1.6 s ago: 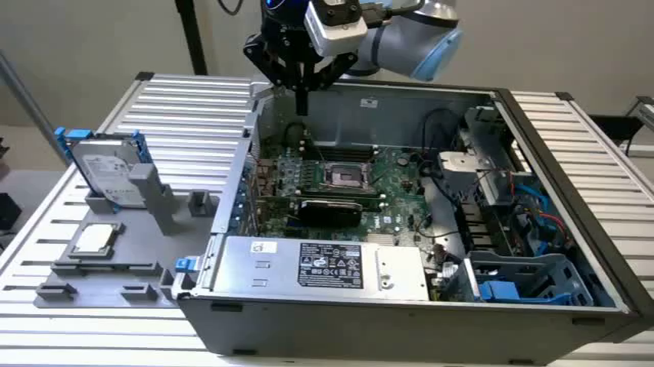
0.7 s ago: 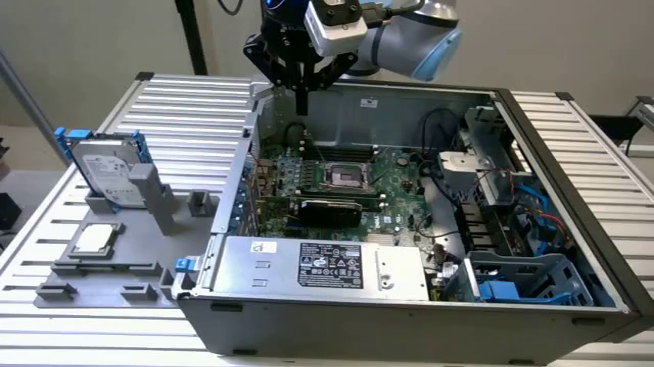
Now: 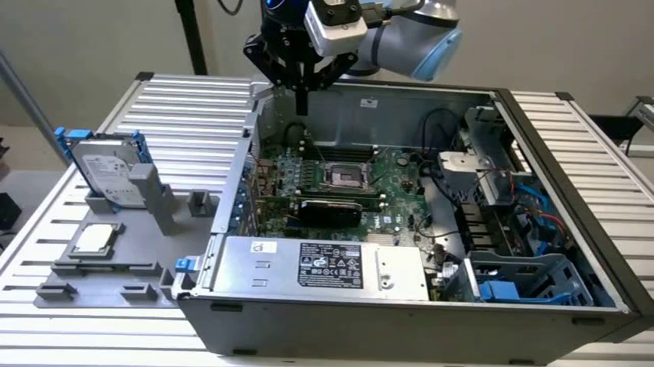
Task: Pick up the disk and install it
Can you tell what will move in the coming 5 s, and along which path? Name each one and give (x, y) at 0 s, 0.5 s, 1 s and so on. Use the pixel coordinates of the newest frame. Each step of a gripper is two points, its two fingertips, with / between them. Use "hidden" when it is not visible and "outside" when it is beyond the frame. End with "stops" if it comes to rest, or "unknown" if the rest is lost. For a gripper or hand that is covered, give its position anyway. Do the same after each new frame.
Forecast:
gripper: (305, 112)/(304, 112) (294, 112)/(293, 112) (276, 112)/(276, 112) (259, 112)/(258, 112) (241, 112)/(241, 112) (224, 112)/(224, 112) (207, 112)/(206, 112) (190, 112)/(189, 112) (172, 113)/(172, 113) (155, 113)/(154, 113) (137, 113)/(137, 113)

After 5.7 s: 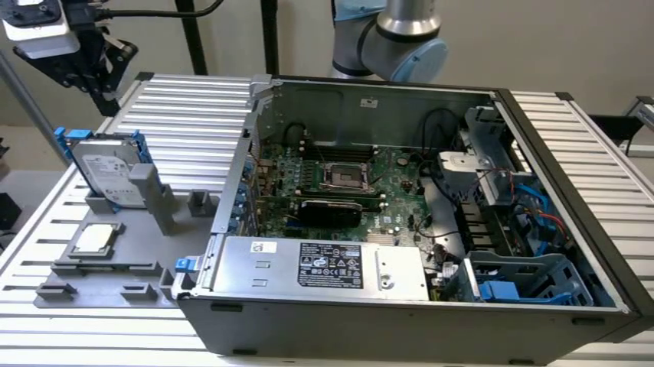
gripper: (113, 113)/(113, 113) (97, 113)/(97, 113) (82, 111)/(82, 111) (69, 109)/(69, 109) (63, 107)/(63, 107) stops

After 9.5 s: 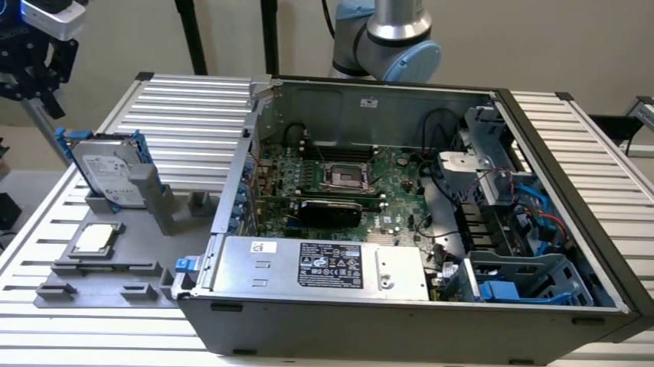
gripper: (61, 115)/(60, 115) (61, 115)/(61, 115) (62, 115)/(62, 116) (63, 116)/(63, 116) (64, 116)/(64, 116) (67, 116)/(66, 116) (69, 117)/(69, 117) (70, 118)/(70, 118) (71, 120)/(70, 121) (74, 122)/(74, 122) (78, 122)/(78, 122)

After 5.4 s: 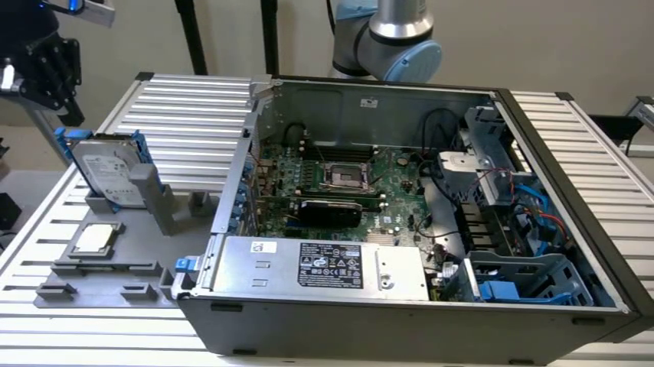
gripper: (80, 121)/(77, 125) (83, 119)/(74, 131) (86, 119)/(73, 136) (89, 123)/(76, 141) (92, 128)/(79, 145) (94, 133)/(81, 150) (96, 137)/(83, 155) (98, 142)/(86, 159) (100, 146)/(88, 164) stops

